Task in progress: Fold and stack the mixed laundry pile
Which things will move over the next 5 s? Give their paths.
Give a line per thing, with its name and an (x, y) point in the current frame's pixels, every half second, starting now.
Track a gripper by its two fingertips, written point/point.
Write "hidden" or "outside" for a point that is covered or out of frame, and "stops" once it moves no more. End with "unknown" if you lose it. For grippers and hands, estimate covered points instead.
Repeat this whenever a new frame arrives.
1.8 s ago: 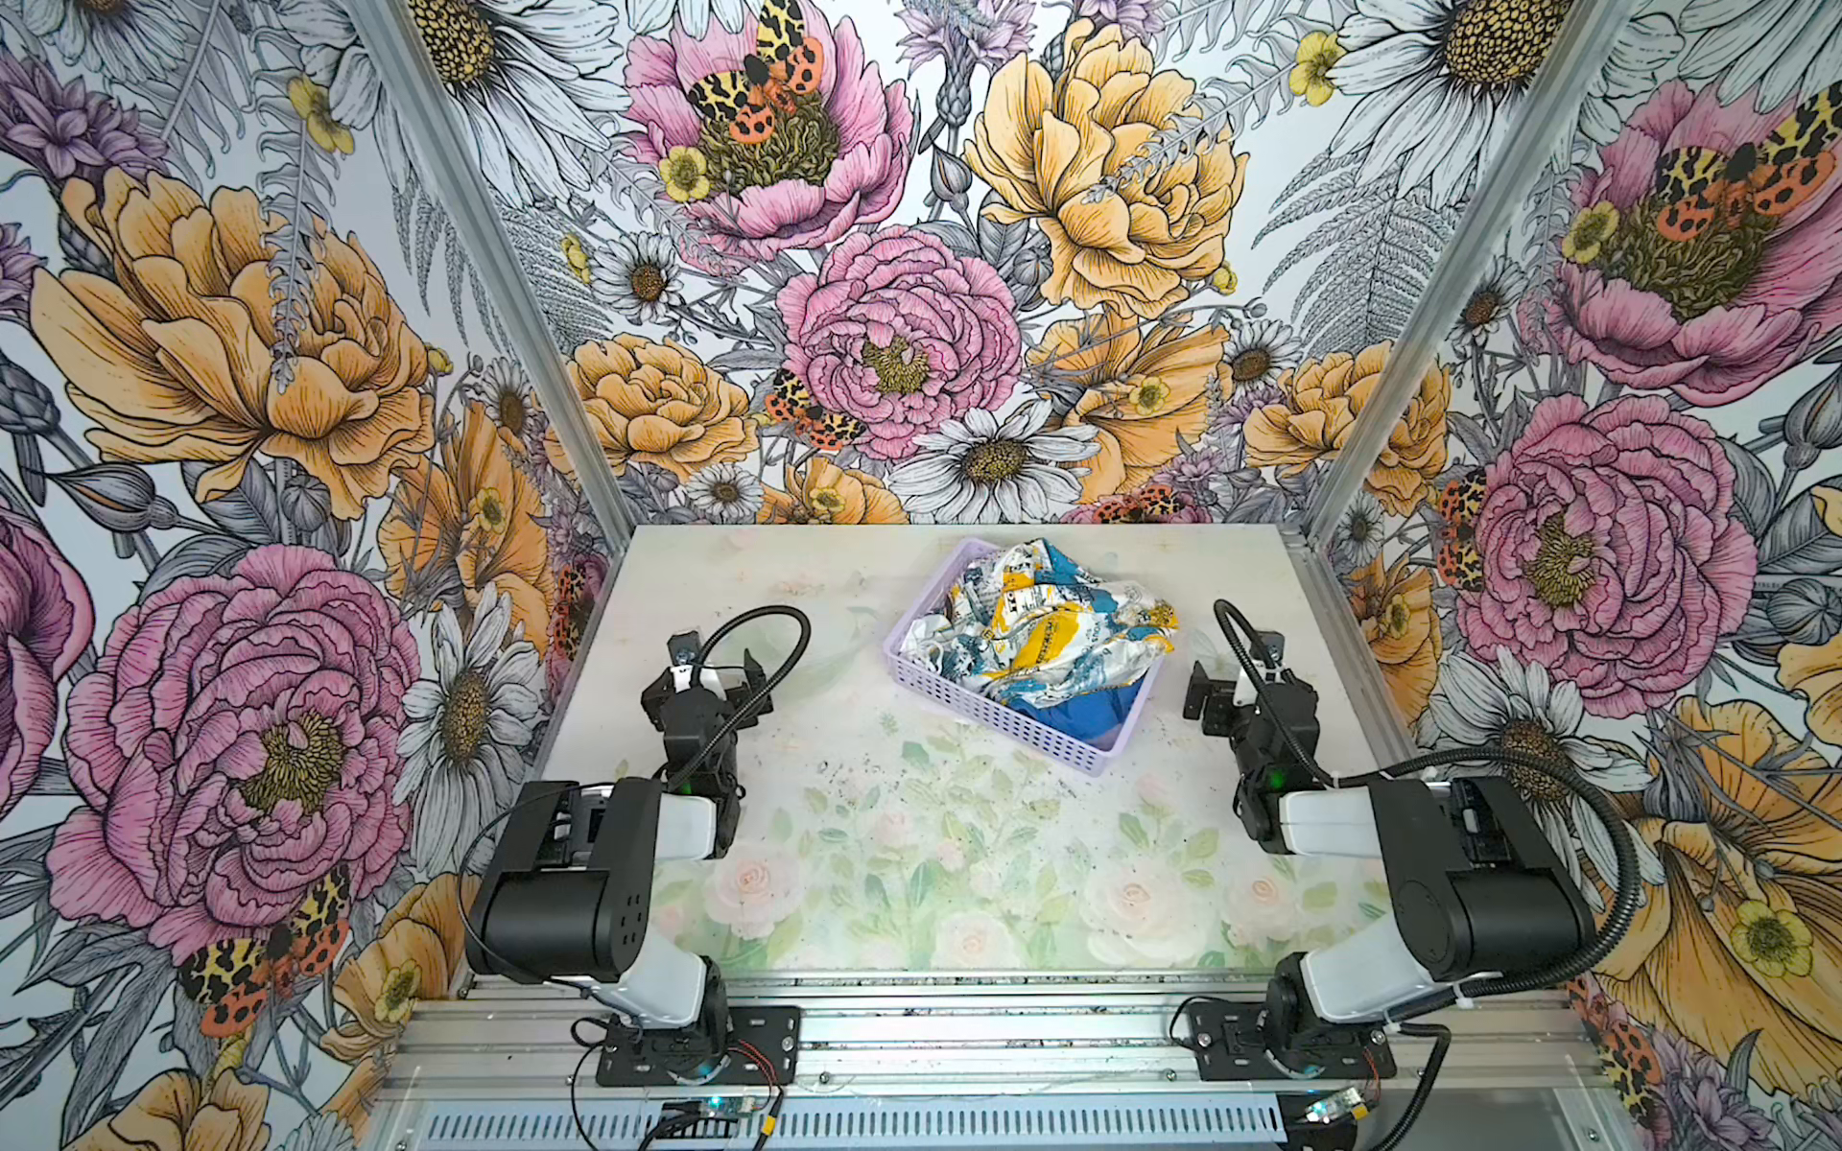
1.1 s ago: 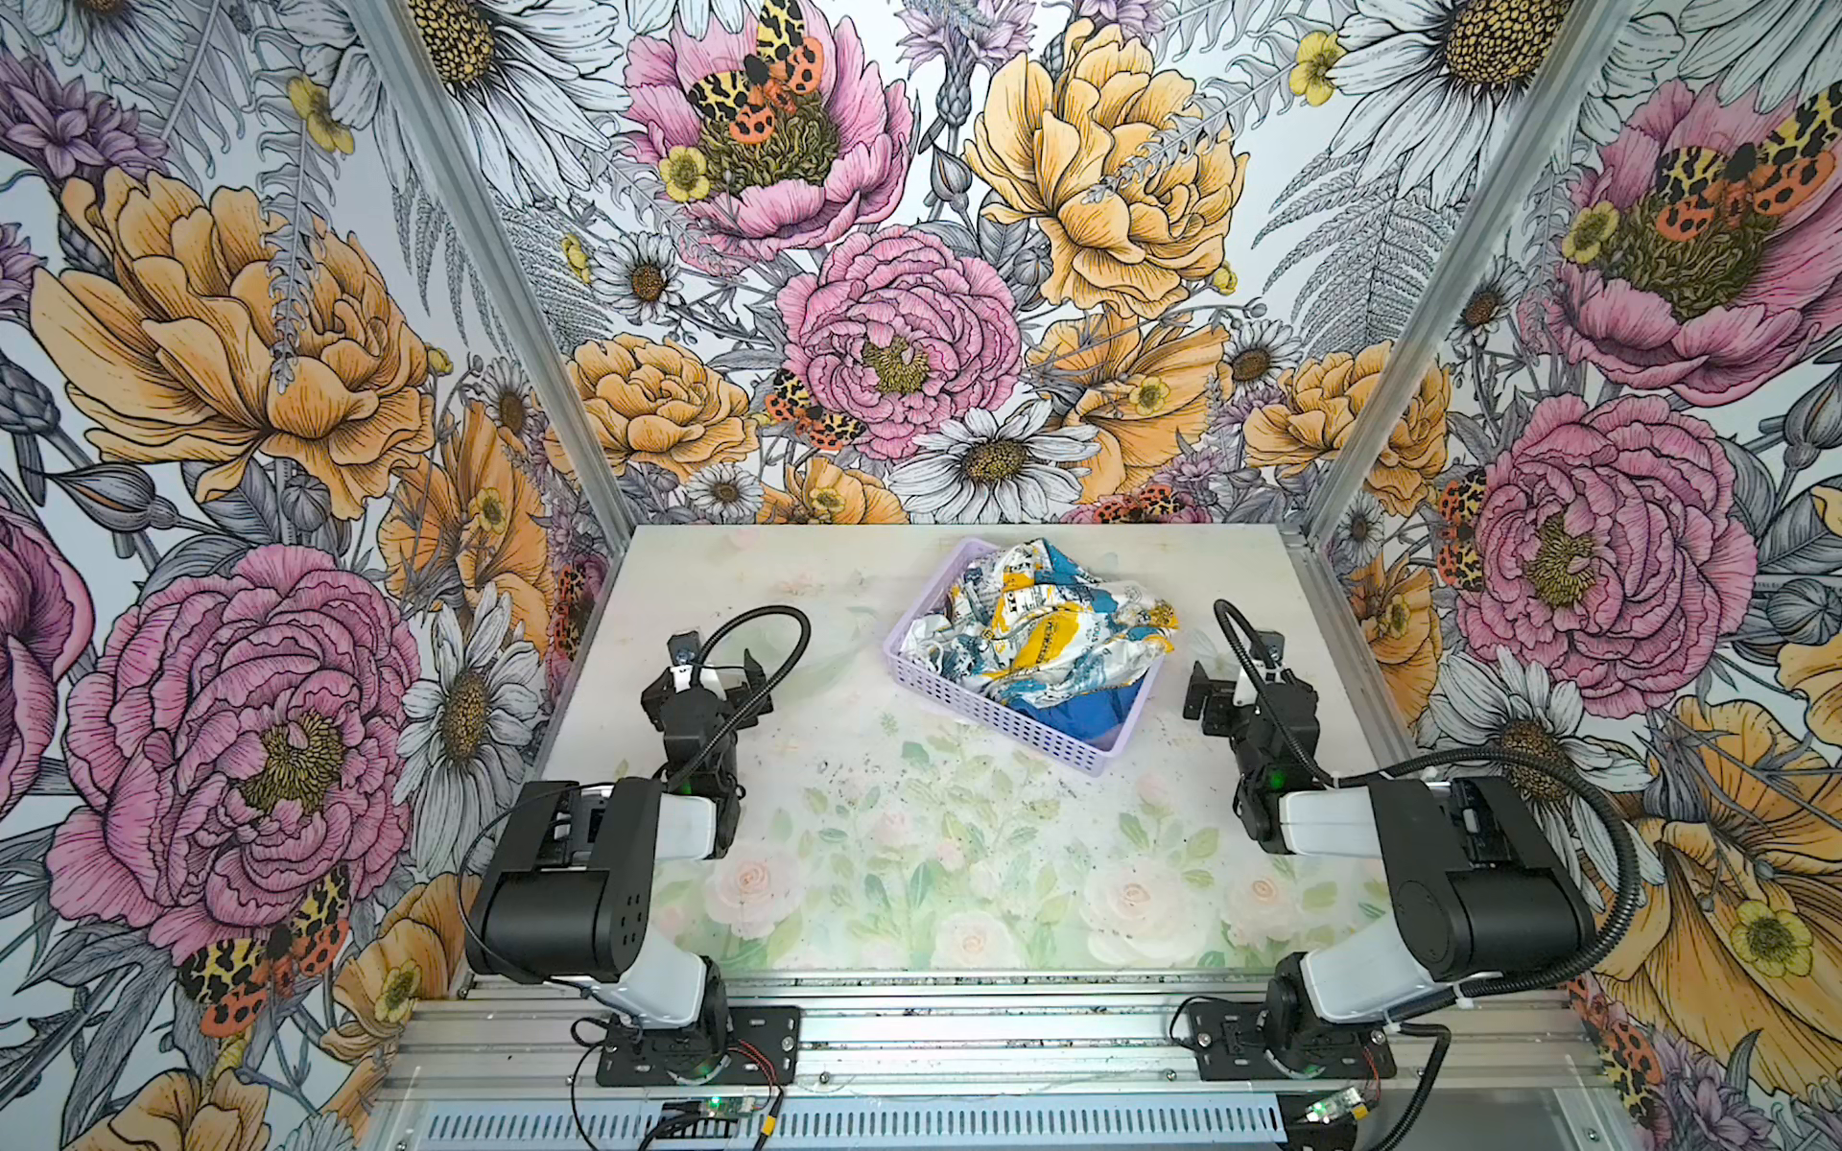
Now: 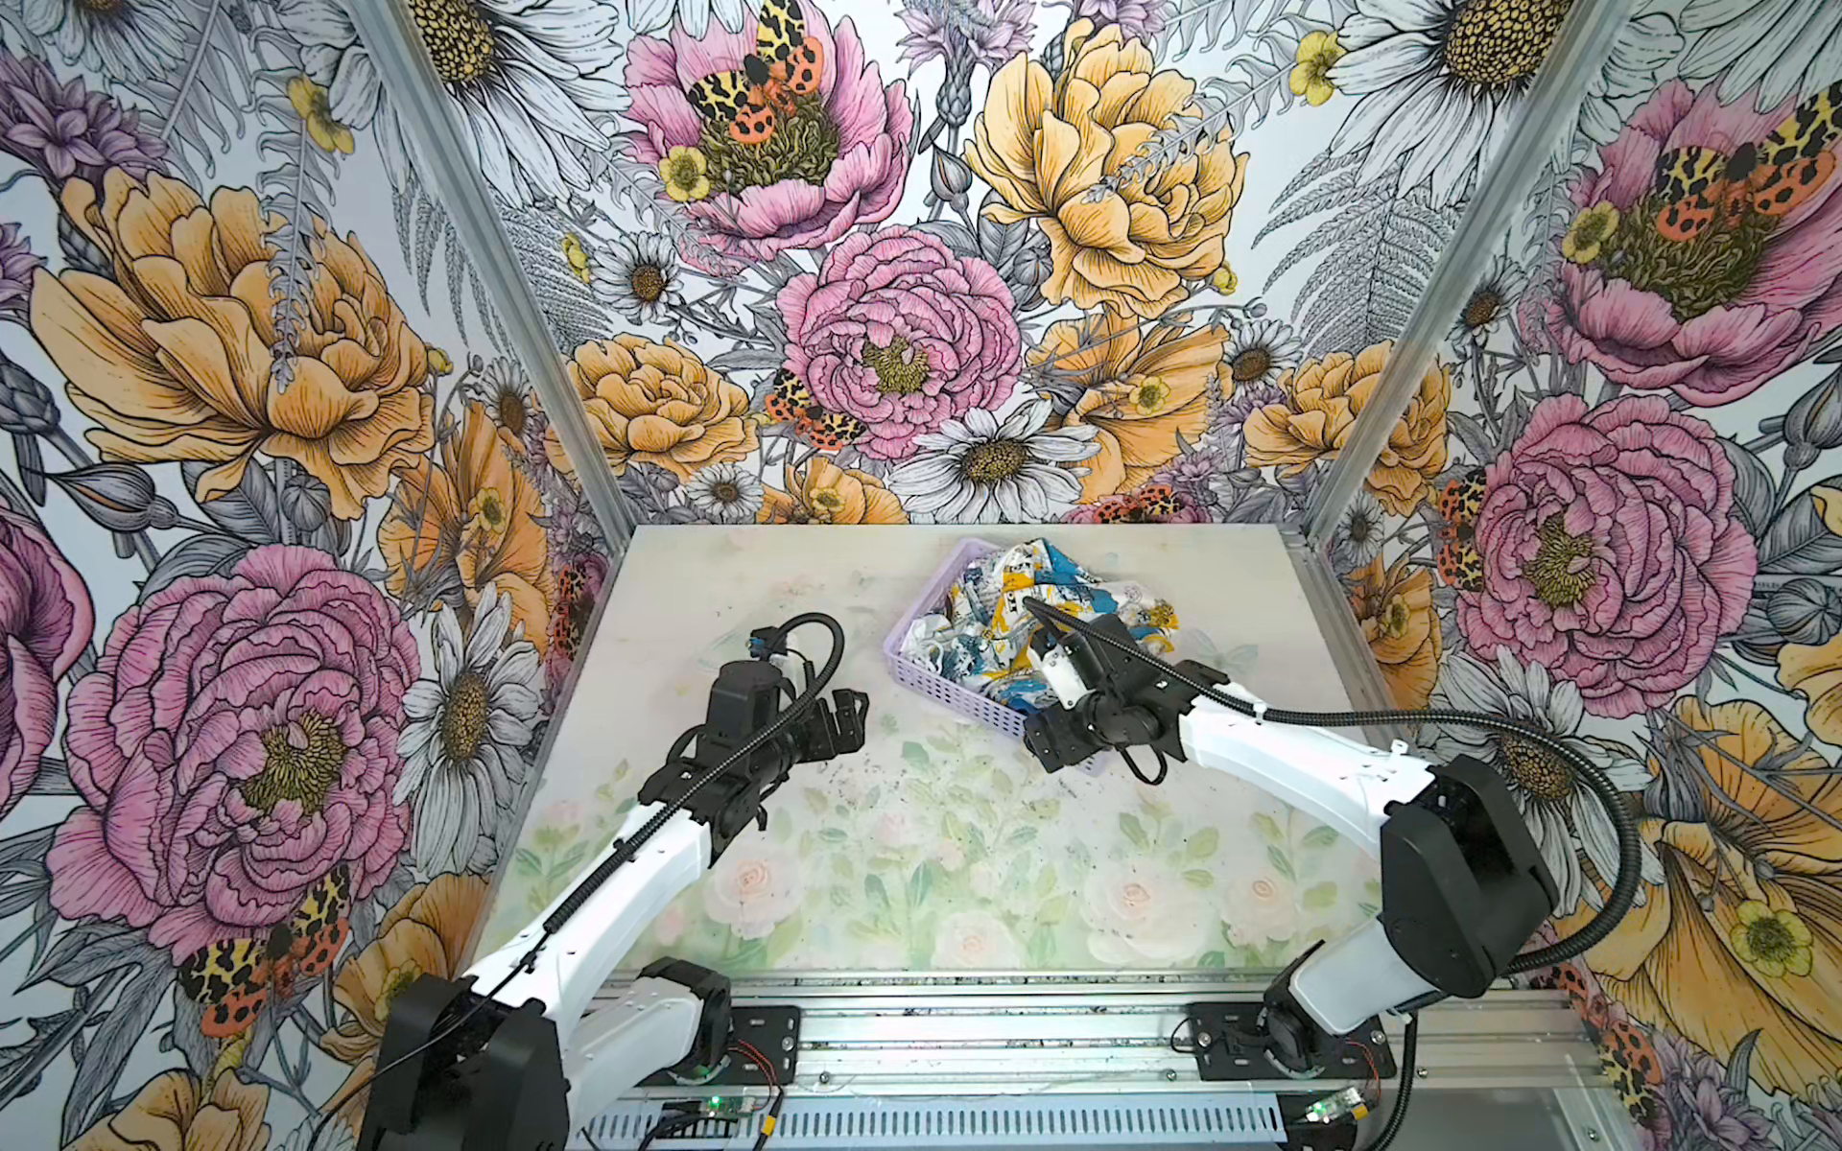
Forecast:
lavender plastic basket: (1025, 656) (1033, 647) (1172, 617) (1257, 598) stops
white, yellow and blue printed shorts: (1036, 624) (1045, 619) (1189, 588) (1274, 572) (1272, 578) (1270, 584) (1273, 584) (1257, 538) (1099, 587) (973, 683) (1019, 788)
blue cloth: (1048, 685) hidden hidden (1256, 635) stops
robot's left gripper: (802, 711)/(866, 701) (811, 722)/(875, 712) (822, 722)/(886, 712) (836, 707)/(899, 698) (845, 709)/(908, 703) (861, 716)/(925, 712) (861, 715)/(927, 710) (832, 677)/(900, 667) (724, 668)/(796, 640) (671, 696)/(745, 657) (776, 706)/(852, 690)
robot's right gripper: (1029, 741)/(1081, 714) (1051, 742)/(1059, 737) (1150, 683)/(1152, 683) (1190, 637)/(1192, 637) (1218, 554)/(1285, 558) (1278, 584)/(1326, 605) (1292, 554)/(1293, 554) (1286, 376)/(1287, 376) (1027, 432)/(1028, 432) (1048, 467)/(1048, 467) (1099, 604)/(1149, 617)

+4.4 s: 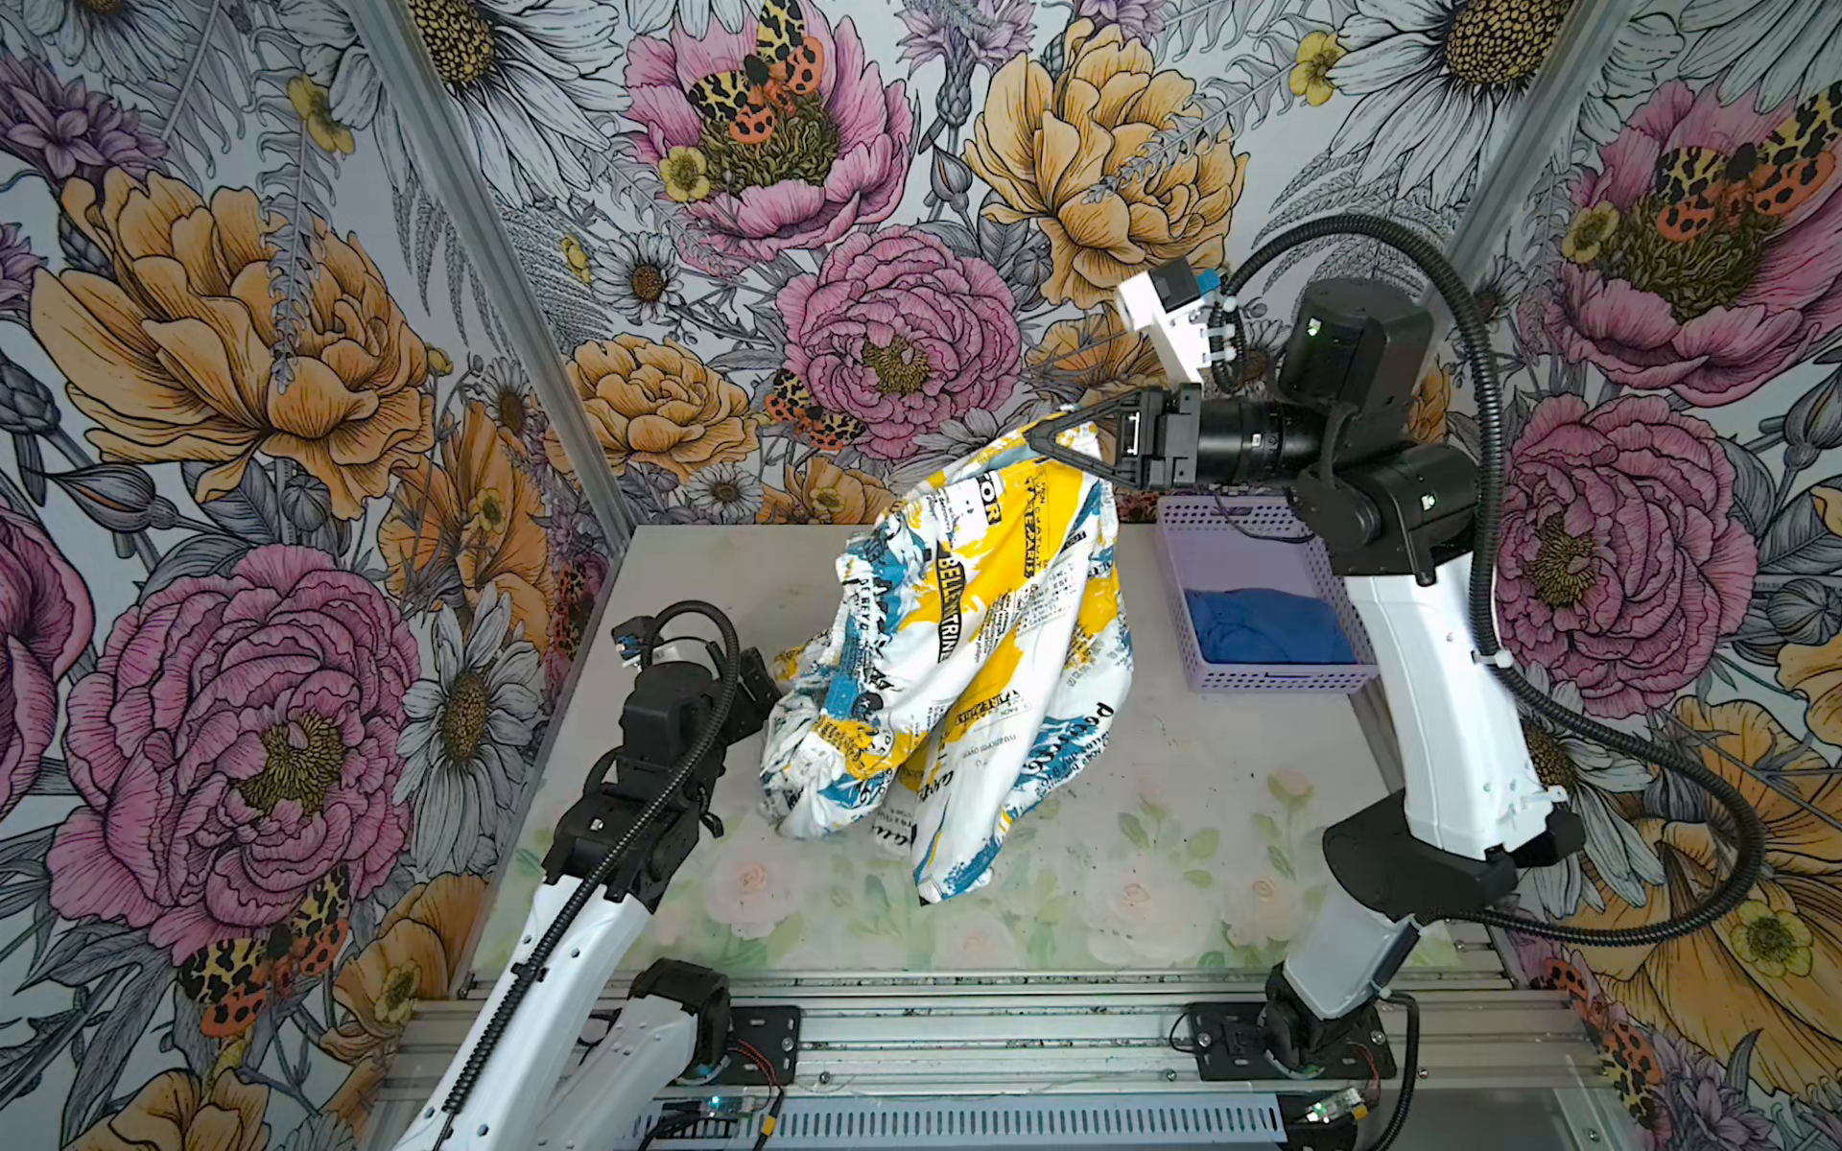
white, yellow and blue printed shorts: (961, 656) (1019, 788) (1019, 788) (1019, 788) (1019, 788) (1017, 788) (1006, 773) (996, 760) (987, 751) (946, 680) (989, 634)
robot's left gripper: (682, 691)/(756, 655) (727, 704)/(804, 676) (963, 754)/(1017, 774) (987, 836)/(1022, 858) (993, 837)/(1011, 848) (996, 824)/(996, 824) (975, 653)/(975, 653) (959, 578)/(959, 578) (916, 585)/(916, 585) (804, 521)/(804, 521) (778, 617)/(778, 617)
robot's right gripper: (1033, 438)/(1033, 438) (1090, 603)/(1136, 620) (1119, 649)/(1174, 659) (1134, 687)/(1189, 699) (1132, 692)/(1186, 705) (1114, 751)/(1167, 768) (1083, 740)/(1133, 754) (971, 825)/(1024, 816) (935, 858)/(952, 851) (1109, 620)/(1109, 620) (1164, 572)/(1164, 572)

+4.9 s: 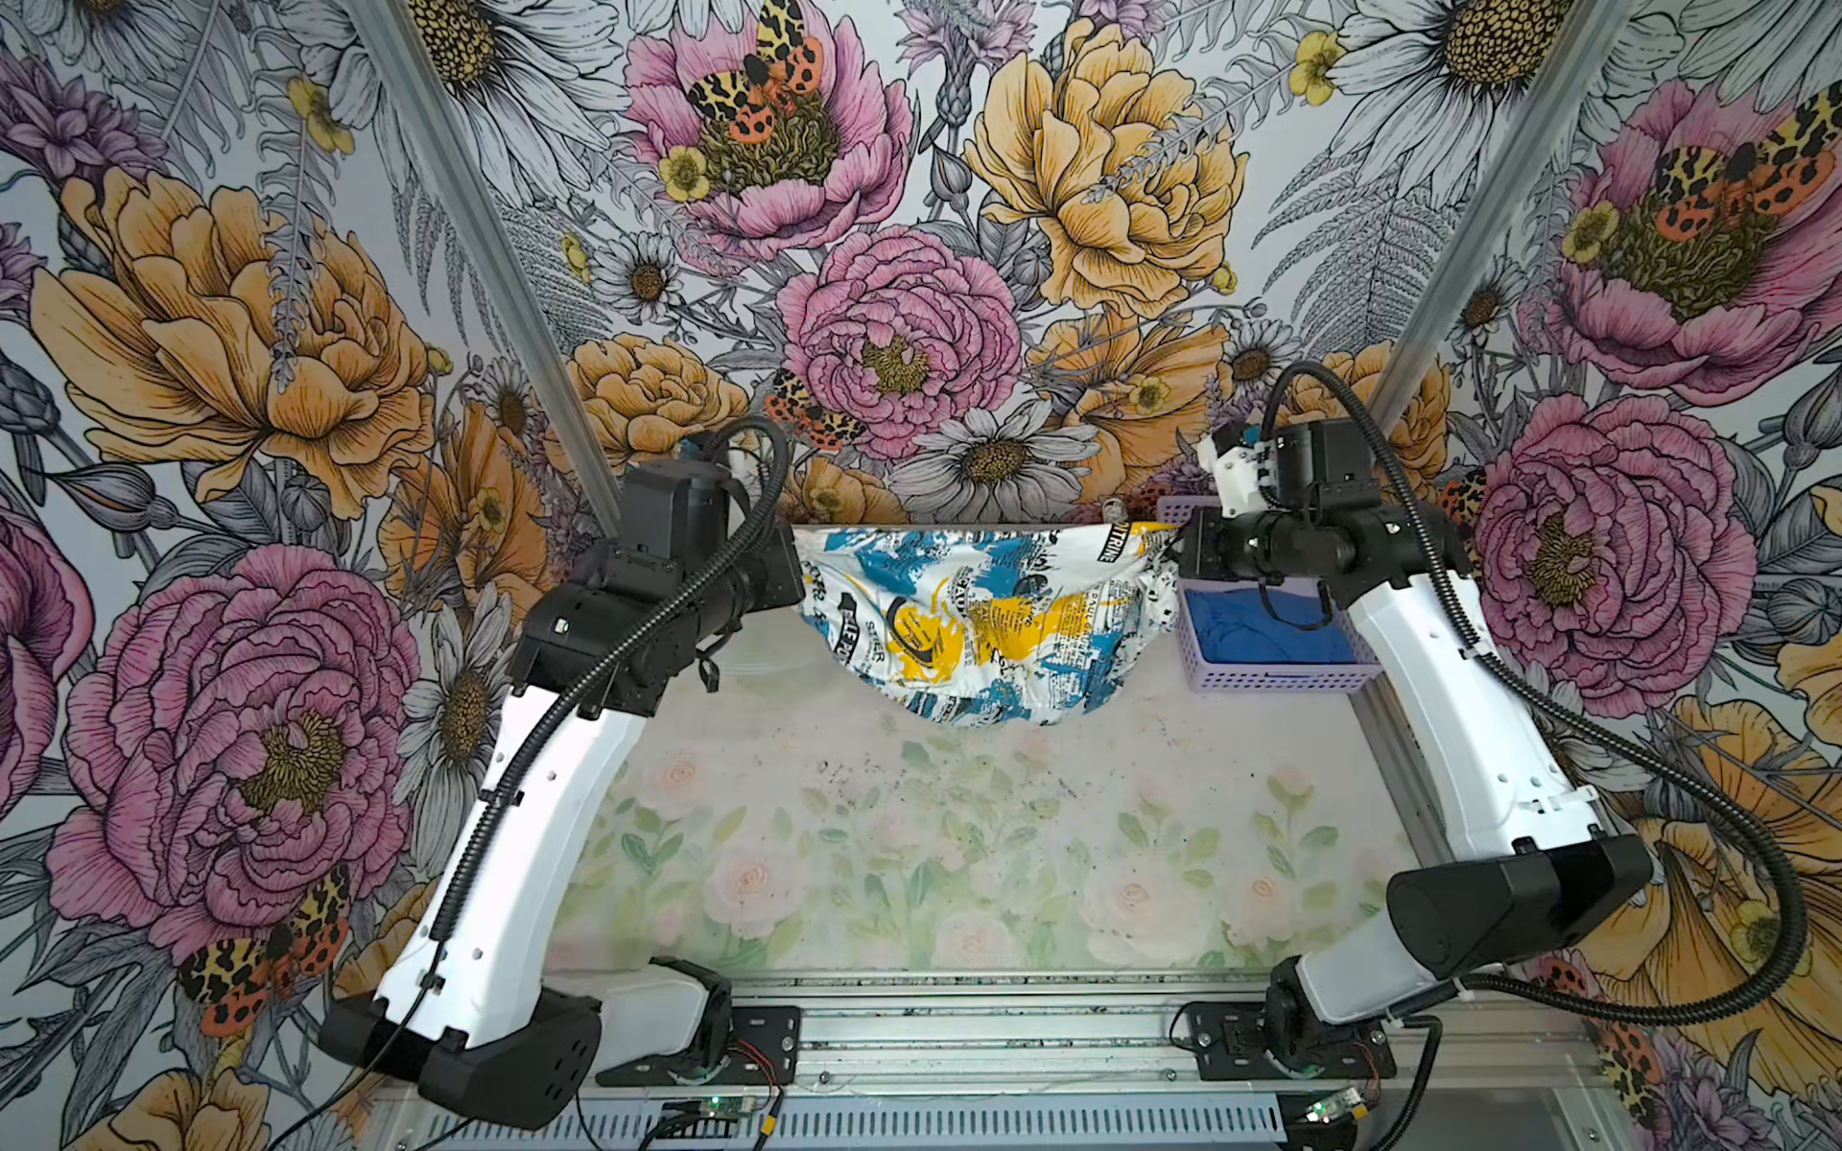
white, yellow and blue printed shorts: (984, 613) (1003, 694) (984, 734) (964, 765) (964, 765) (962, 765) (968, 750) (981, 739) (984, 737) (986, 737) (995, 695)
robot's left gripper: (786, 550)/(786, 550) (793, 655)/(793, 655) (772, 695)/(772, 695) (770, 692)/(770, 692) (770, 696)/(770, 696) (771, 701)/(771, 701) (762, 718)/(799, 703) (806, 763)/(867, 750) (842, 841)/(896, 831) (876, 847)/(910, 839) (879, 764)/(880, 764)
robot's right gripper: (1164, 548)/(1164, 548) (1124, 558)/(1150, 562) (1121, 740)/(1165, 751) (1104, 818)/(1132, 825) (1108, 836)/(1134, 842) (1117, 841)/(1118, 841) (1160, 690)/(1160, 690) (1163, 630)/(1163, 630) (1156, 618)/(1156, 618) (1154, 618)/(1154, 618) (1176, 606)/(1176, 606)

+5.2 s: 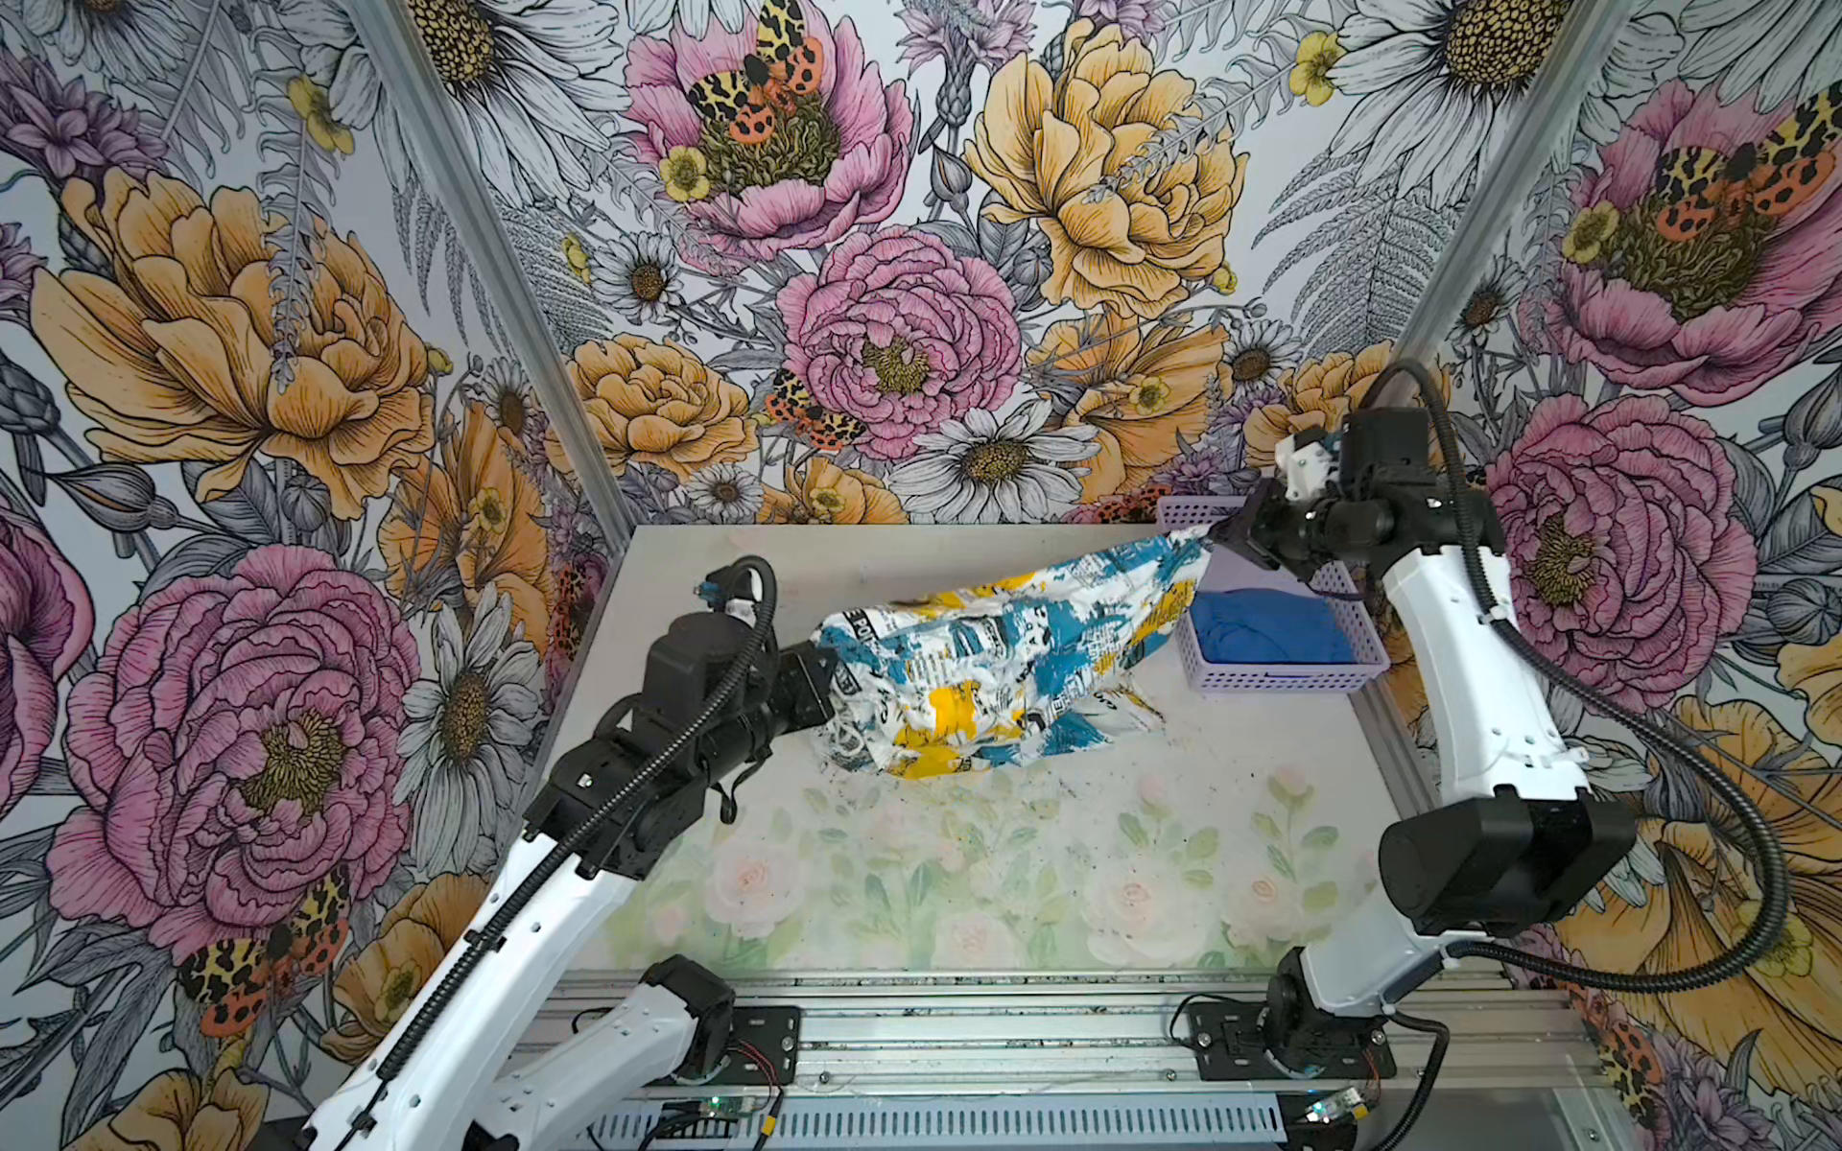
white, yellow and blue printed shorts: (1001, 659) (1019, 492) (1034, 508) (1045, 561) (1029, 675) (992, 737) stops
robot's left gripper: (833, 657)/(834, 657) (733, 405)/(734, 405) (739, 448)/(739, 448) (725, 503)/(726, 503) (817, 565)/(818, 565) (806, 630)/(806, 630) (753, 627)/(796, 597) (796, 716)/(834, 699) (816, 733)/(844, 722) (831, 760)/(841, 756) (832, 798)/(832, 798)
robot's right gripper: (1213, 532)/(1213, 532) (1419, 306)/(1419, 306) (1422, 305)/(1422, 305) (1500, 271)/(1500, 271) (1169, 416)/(1169, 416) (1104, 533)/(1104, 533) (1102, 514)/(1129, 530) (1087, 589)/(1119, 603) (1105, 671)/(1138, 687) (1116, 723)/(1150, 740) (1136, 798)/(1169, 812)

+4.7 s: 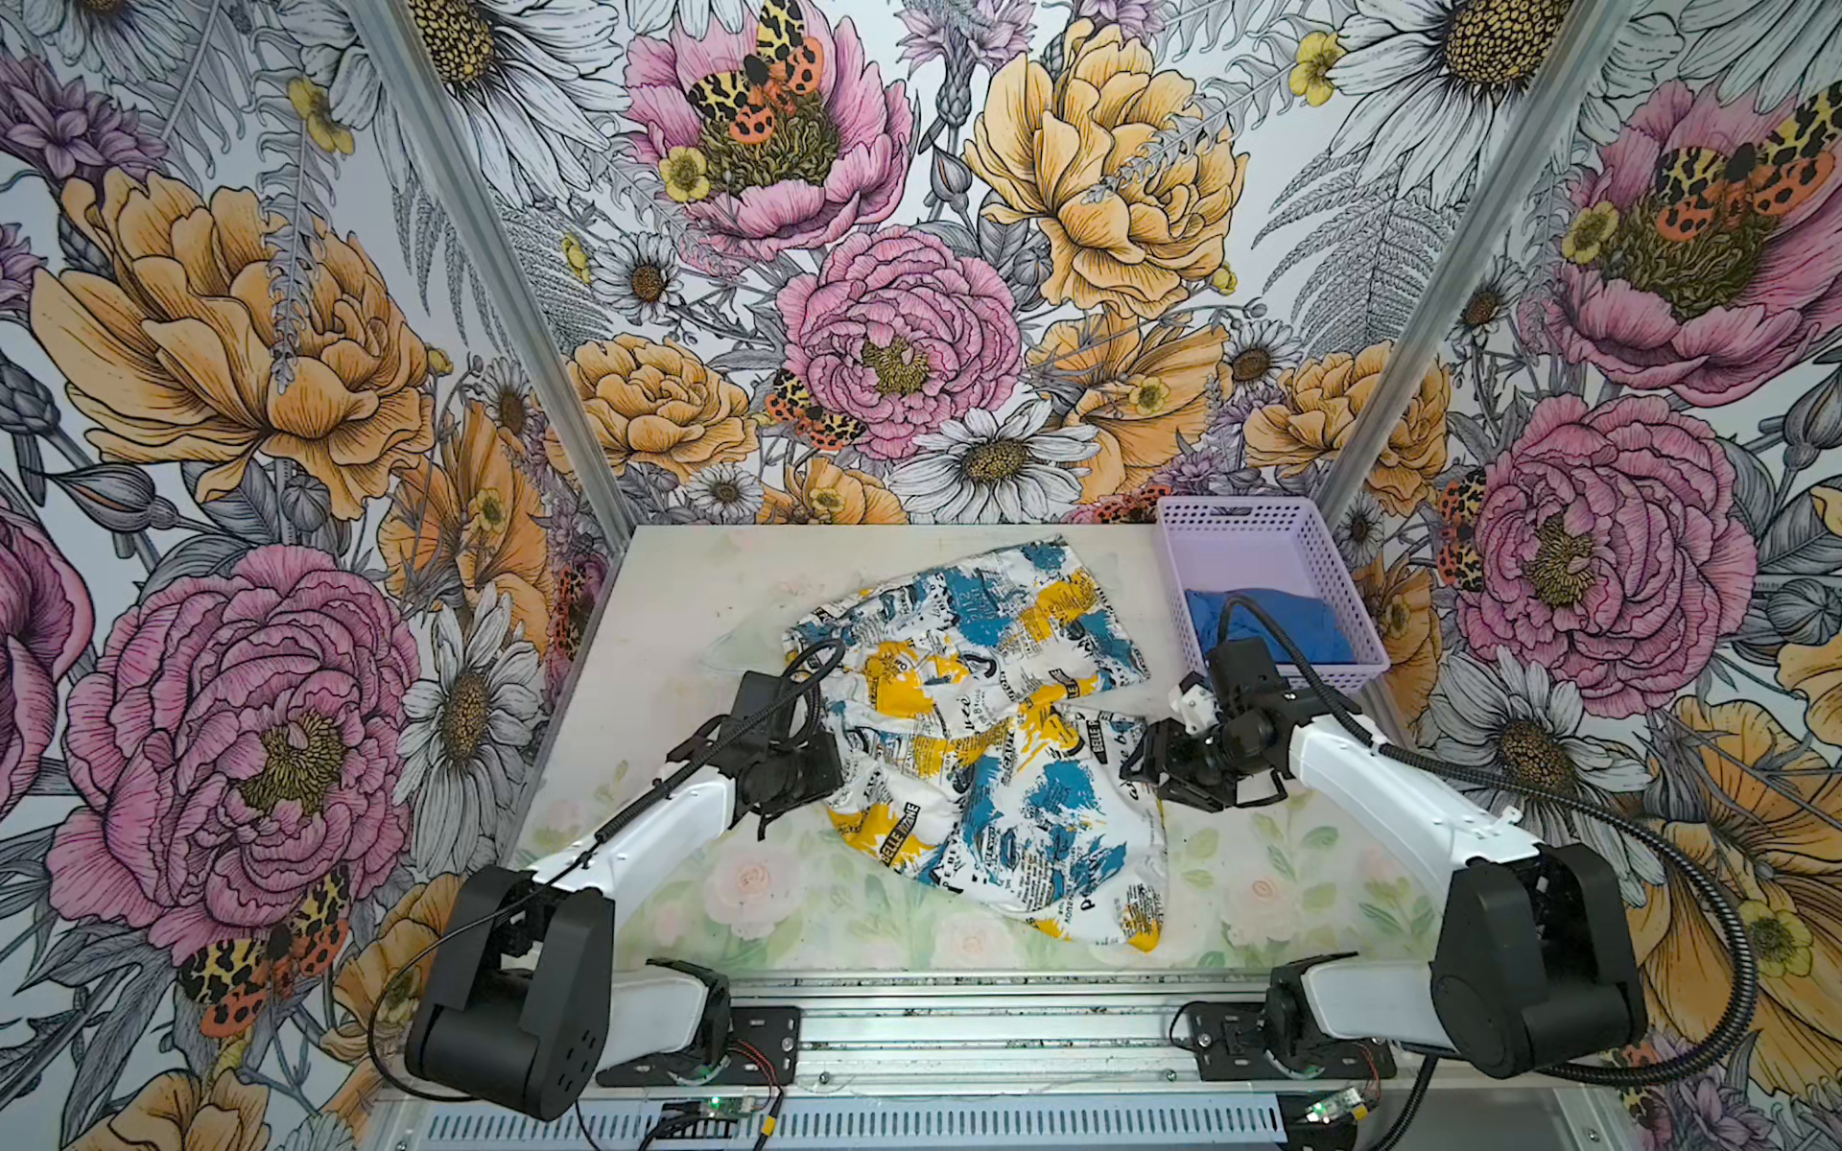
white, yellow and blue printed shorts: (987, 740) (983, 741) (982, 740) (984, 734) (984, 731) (981, 722) (978, 693) (978, 693) (978, 693) (981, 689) (995, 673)
robot's left gripper: (839, 776)/(840, 776) (828, 806)/(828, 806) (817, 820)/(817, 820) (813, 803)/(813, 803) (806, 798)/(806, 798) (800, 770)/(800, 770) (800, 678)/(800, 678) (800, 674)/(800, 674) (800, 674)/(800, 674) (799, 676)/(799, 675) (824, 683)/(824, 683)
robot's right gripper: (1122, 775)/(1157, 793) (1145, 807)/(1170, 816) (1150, 751)/(1157, 753) (1165, 793)/(1196, 808) (1170, 862)/(1199, 879) (1180, 825)/(1180, 825) (1155, 705)/(1163, 709) (1151, 750)/(1179, 766) (1142, 754)/(1162, 766) (1156, 766)/(1156, 767) (1230, 720)/(1230, 720)

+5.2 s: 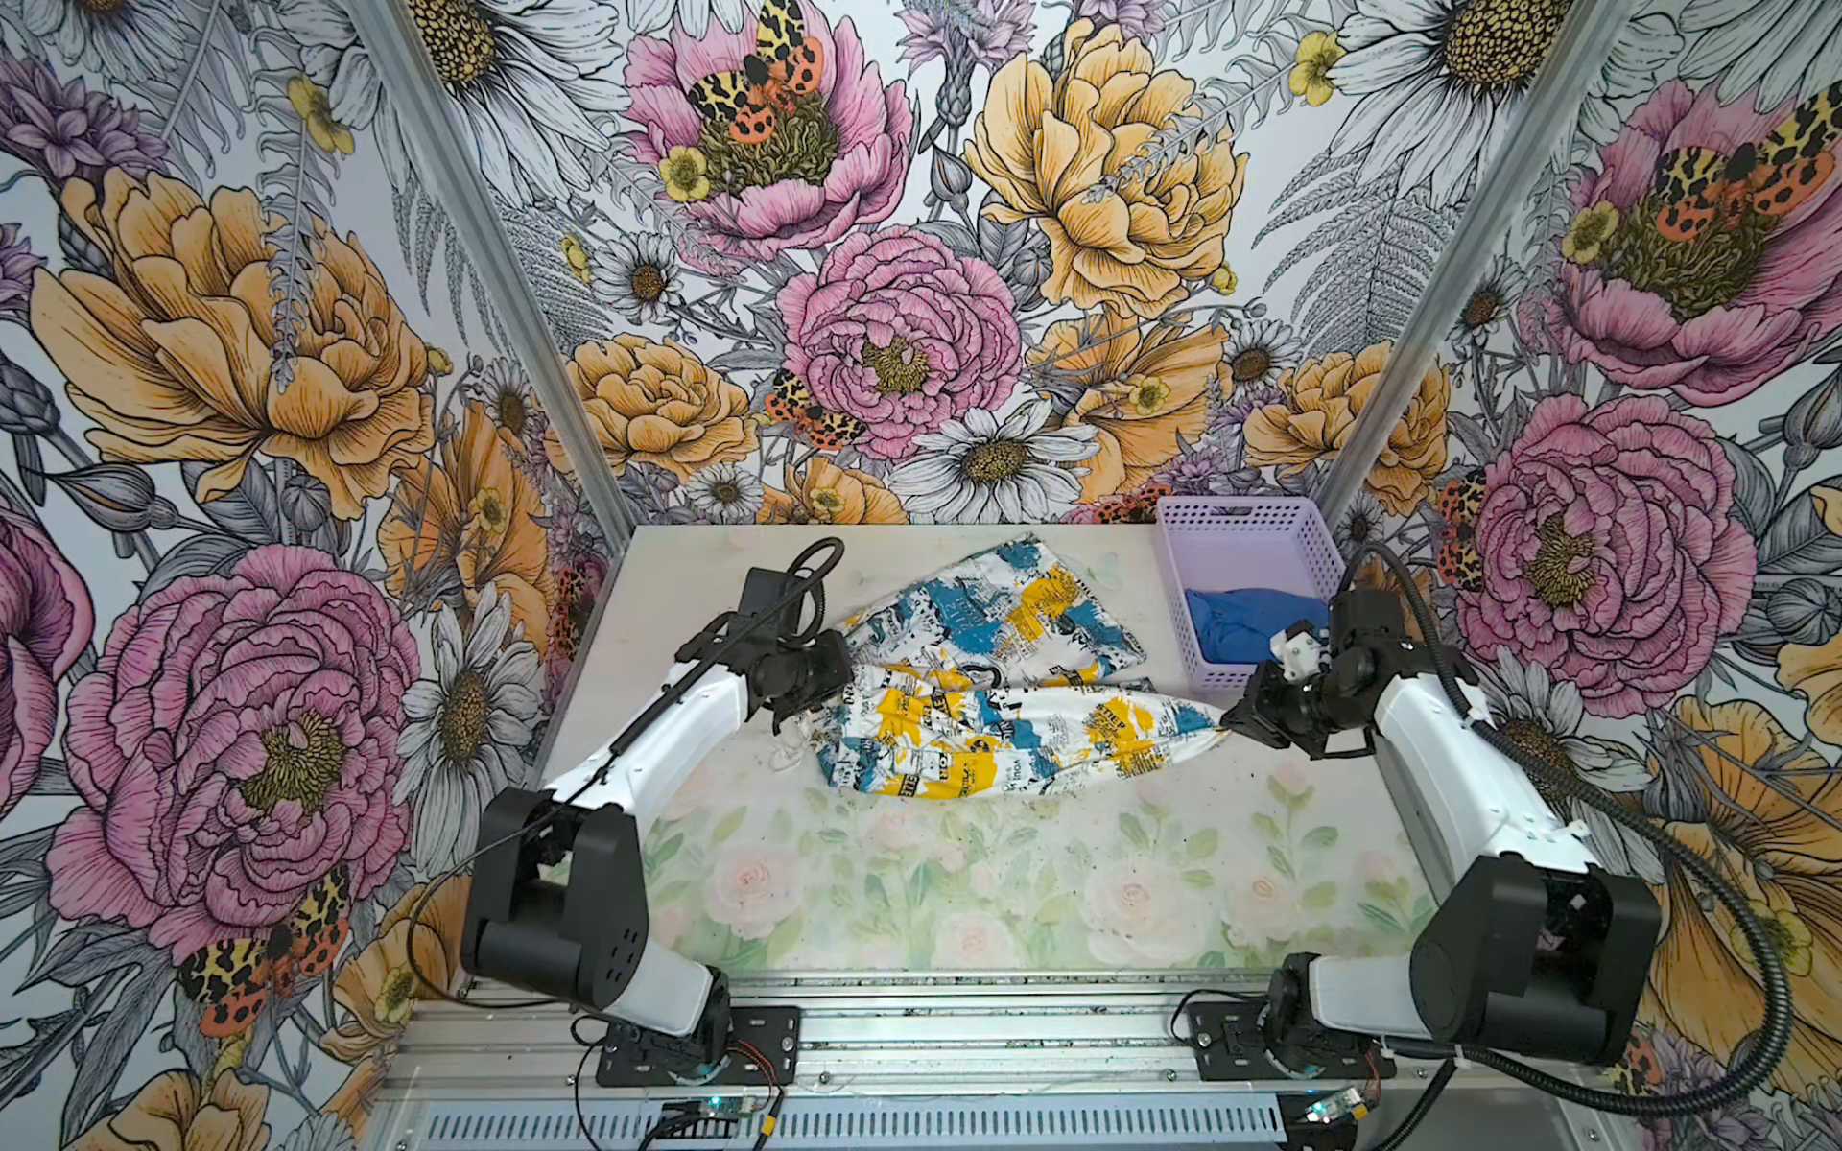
white, yellow and blue printed shorts: (999, 679) (999, 679) (999, 679) (999, 679) (999, 679) (999, 679) (1007, 670) (1022, 708) (1022, 748) (1010, 742) (1001, 740)
robot's left gripper: (849, 675)/(849, 675) (820, 708)/(859, 692) (855, 744)/(887, 736) (845, 740)/(886, 731) (852, 751)/(885, 744) (870, 758)/(884, 755) (871, 727)/(871, 726) (873, 794)/(873, 794) (854, 860)/(855, 860) (838, 850)/(839, 849) (827, 825)/(827, 825)
robot's right gripper: (1225, 722)/(1225, 722) (1223, 716)/(1223, 716) (1221, 715)/(1221, 715) (1220, 714)/(1220, 714) (1219, 714)/(1219, 714) (1219, 714)/(1219, 714) (1227, 693)/(1227, 693) (1276, 649)/(1276, 649) (1226, 614)/(1226, 614) (1143, 564)/(1143, 564) (1115, 557)/(1115, 557)

